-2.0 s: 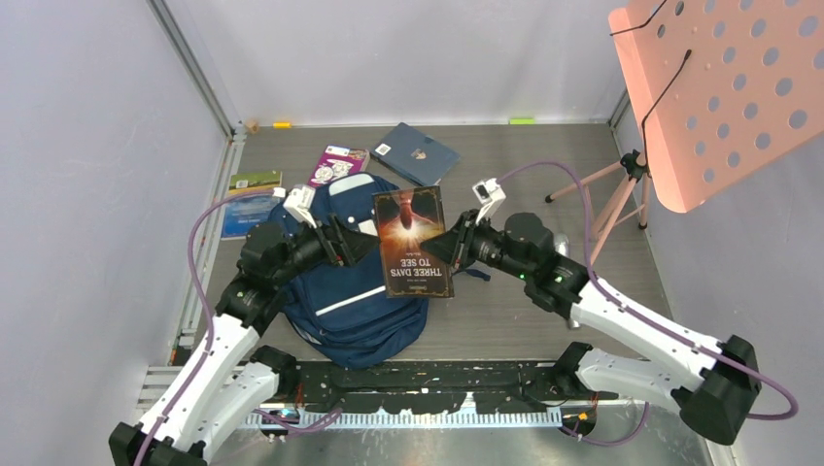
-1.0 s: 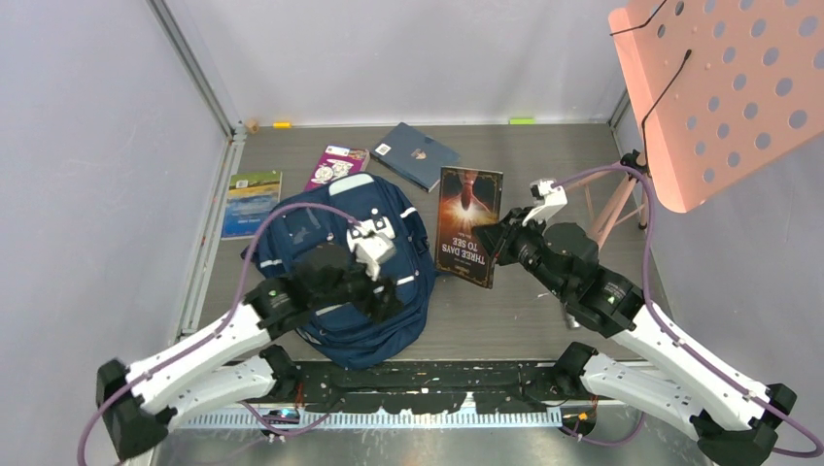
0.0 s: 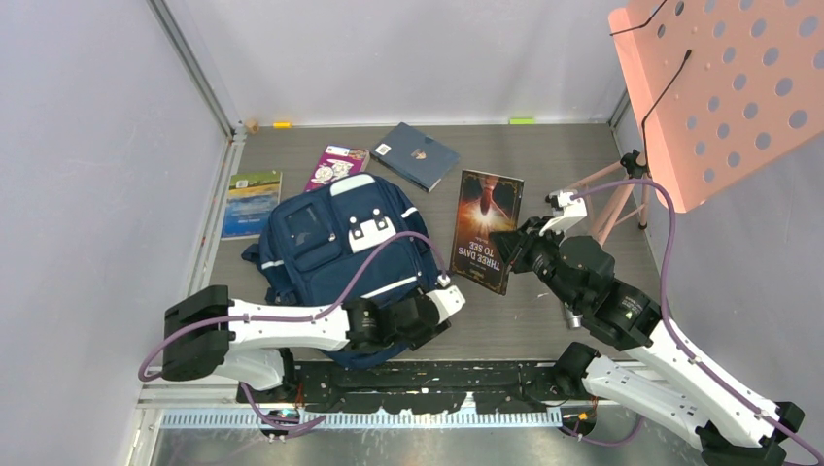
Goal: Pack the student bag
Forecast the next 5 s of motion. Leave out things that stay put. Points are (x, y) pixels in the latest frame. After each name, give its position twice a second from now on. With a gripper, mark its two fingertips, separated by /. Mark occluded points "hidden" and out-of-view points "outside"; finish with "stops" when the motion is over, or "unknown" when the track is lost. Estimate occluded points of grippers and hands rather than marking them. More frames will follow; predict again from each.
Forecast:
brown Three Days to See book: (487, 232) (484, 233) (484, 234) (477, 243) (459, 262) (433, 281) (415, 300) (391, 275) (375, 258) (392, 262) (400, 267)
navy backpack: (348, 268) (348, 268) (348, 268) (348, 267) (350, 265) (354, 264) (360, 267) (366, 267) (369, 268) stops
robot's left gripper: (417, 309)/(428, 327) (406, 299)/(420, 317) (405, 301)/(419, 320) (408, 280)/(409, 281) (386, 224)/(387, 224) (401, 219)/(401, 220) (404, 214)/(405, 215) (408, 213)/(408, 213) (409, 211)/(410, 211) (409, 209)/(410, 209) (416, 206)/(417, 206)
robot's right gripper: (491, 234)/(494, 234) (489, 235)/(492, 235) (489, 236)/(492, 236) (490, 240)/(493, 240) (459, 266)/(461, 267) (437, 272)/(439, 272) (427, 301)/(429, 302) (396, 270)/(398, 271) (378, 251)/(380, 252) (401, 254)/(403, 255) (407, 254)/(409, 255)

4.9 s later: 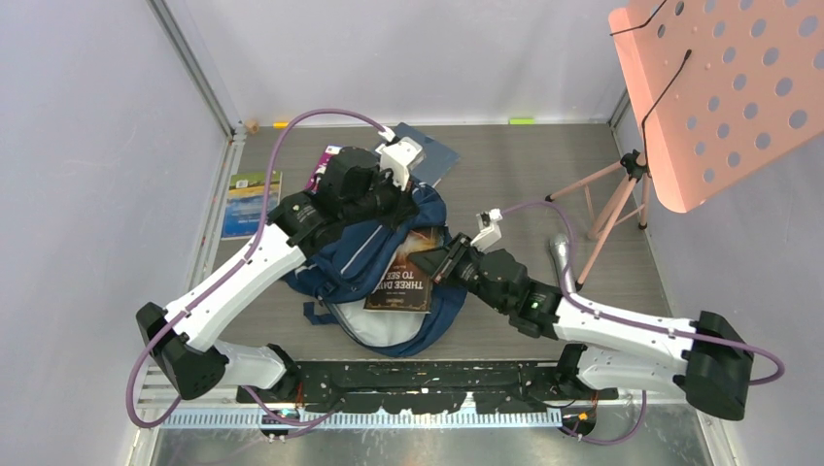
brown Three Days to See book: (403, 268) (383, 260) (380, 259) (385, 268) (380, 271) hidden hidden hidden hidden hidden hidden
blue and green landscape book: (251, 205) (251, 205) (251, 205) (251, 205) (251, 205) (251, 205) (251, 205) (251, 204) (249, 204) (257, 211) (268, 215)
robot's left gripper: (417, 206)/(417, 207) (418, 208)/(419, 208) (417, 207)/(418, 208) (421, 211)/(421, 211) (414, 229)/(425, 238) (340, 189)/(373, 203) (250, 215)/(284, 215) (255, 232)/(281, 234) (268, 232)/(270, 232) (257, 224)/(257, 224) (246, 205)/(246, 205)
robot's right gripper: (411, 255)/(413, 256) (388, 255)/(390, 256) (382, 251)/(405, 257) (428, 261)/(453, 265) (460, 257)/(495, 257) (458, 250)/(497, 248) (449, 246)/(484, 246) (447, 251)/(480, 253) stops

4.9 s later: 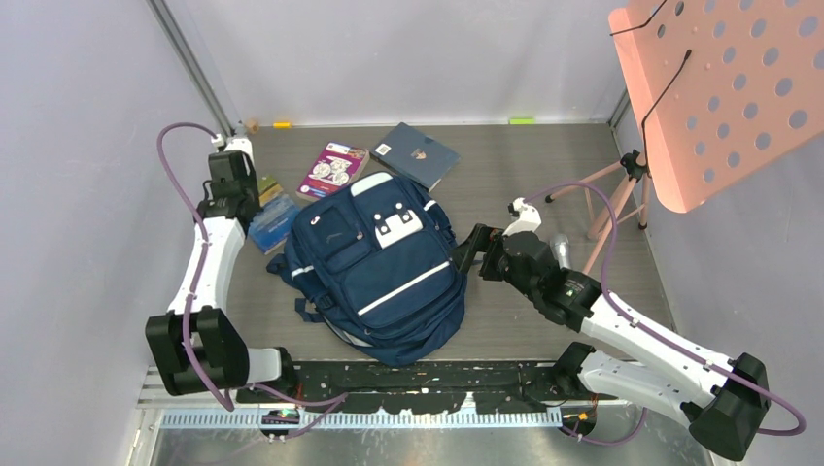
navy backpack: (375, 266) (375, 266) (375, 266) (375, 268) (378, 281) (386, 293) (391, 297) (402, 294) (437, 267) (465, 250) (466, 253)
robot's left gripper: (244, 204)/(244, 204) (249, 231)/(271, 221) (244, 226)/(268, 203) (239, 224)/(265, 203) (239, 231)/(265, 212) (267, 222)/(297, 205) (318, 277)/(347, 264) (348, 265)/(348, 265) (404, 207)/(405, 207) (436, 188)/(454, 194) (318, 155)/(351, 155)
robot's right gripper: (451, 251)/(483, 257) (451, 252)/(483, 256) (421, 200)/(455, 199) (403, 160)/(432, 162) (344, 178)/(369, 174) (377, 200)/(404, 195) (418, 243)/(448, 240) (426, 252)/(427, 252) (482, 233)/(486, 233) (491, 231)/(513, 233) (460, 191)/(499, 191)

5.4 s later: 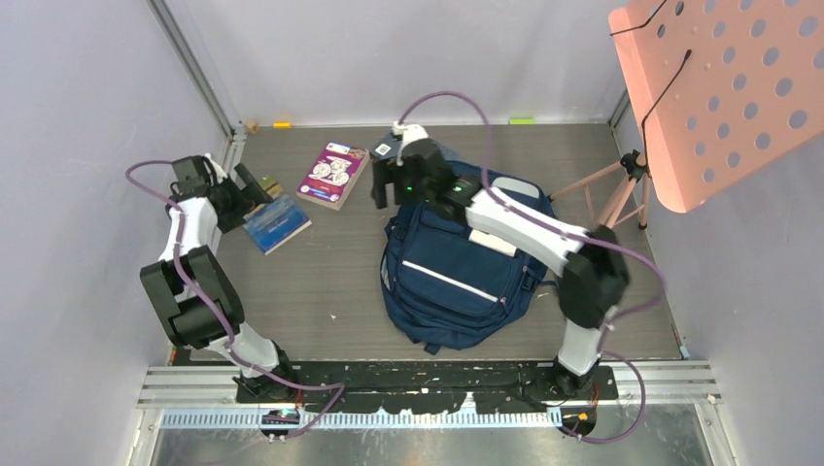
blue and green landscape book: (268, 215) (268, 215) (268, 215) (280, 209) (297, 219) (301, 220) (302, 221) (300, 223) (298, 225) (295, 227) (302, 231)
robot's left gripper: (248, 220)/(273, 200) (243, 229)/(268, 208) (252, 235)/(272, 218) (269, 230)/(284, 222) (291, 249)/(305, 241) (289, 256)/(309, 240) (280, 253)/(296, 232) (279, 239)/(290, 222) (276, 242)/(288, 225) (274, 245)/(285, 230) (283, 246)/(293, 232)
robot's right gripper: (372, 195)/(404, 187) (318, 216)/(340, 215) (305, 210)/(325, 209) (298, 210)/(317, 209) (330, 238)/(339, 237) (339, 226)/(359, 224) (330, 212)/(350, 210) (312, 219)/(328, 219) (318, 223)/(327, 225) (313, 227)/(323, 230) (293, 225)/(300, 229)

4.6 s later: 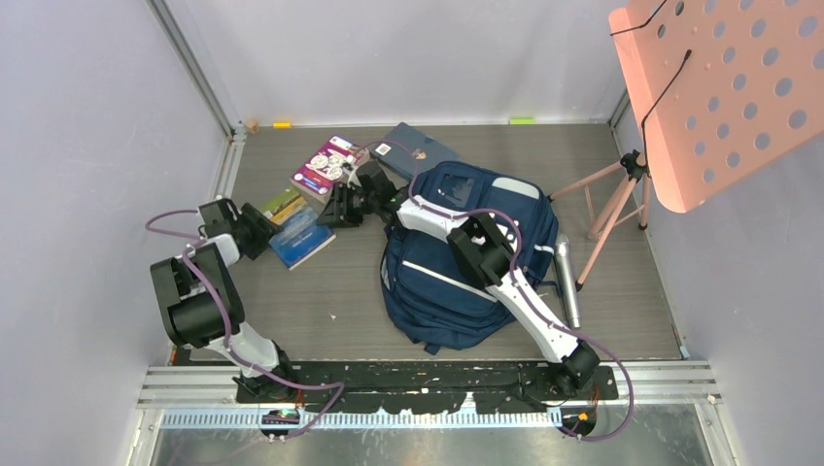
blue and green landscape book: (295, 228) (304, 232) (311, 234) (339, 190) (378, 144) (399, 157) (400, 168) (381, 182) (340, 197) (318, 206) (325, 208)
robot's left gripper: (274, 245)/(284, 231) (285, 246)/(295, 232) (291, 250)/(301, 236) (291, 227)/(307, 209) (348, 191)/(357, 180) (360, 187)/(367, 186) (386, 195)/(392, 193) (386, 203)/(387, 203) (326, 213)/(327, 212) (318, 218)/(320, 218) (324, 219)/(325, 219)
robot's right gripper: (312, 227)/(322, 230) (289, 230)/(297, 232) (314, 237)/(317, 237) (339, 228)/(341, 228) (395, 168)/(396, 168) (425, 178)/(426, 178) (411, 194)/(412, 194) (413, 234)/(433, 223) (426, 300)/(449, 277) (429, 309)/(444, 286) (444, 284)/(444, 283)

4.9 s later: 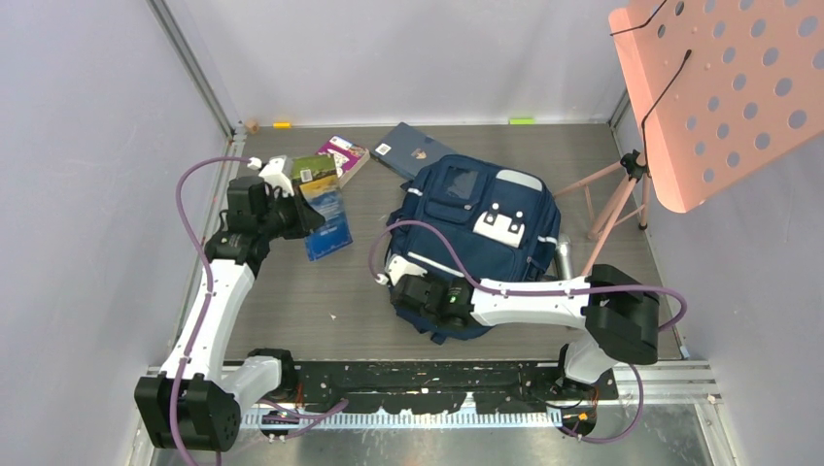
blue and green landscape book: (321, 207) (348, 212) (376, 241) (388, 289) (400, 300) (424, 282) (438, 273) (442, 271) (442, 272) (447, 268) (456, 263)
robot's left gripper: (321, 219)/(323, 219) (348, 220)/(349, 221) (378, 262)/(378, 262) (381, 305)/(382, 305) (386, 319)/(386, 319) (429, 291)/(430, 291) (419, 272)/(438, 271) (388, 278)/(409, 285) (395, 297)/(407, 304) (405, 304)/(413, 310) (417, 288)/(419, 289)
robot's right gripper: (441, 289)/(442, 286) (447, 262)/(447, 262) (463, 220)/(464, 220) stops

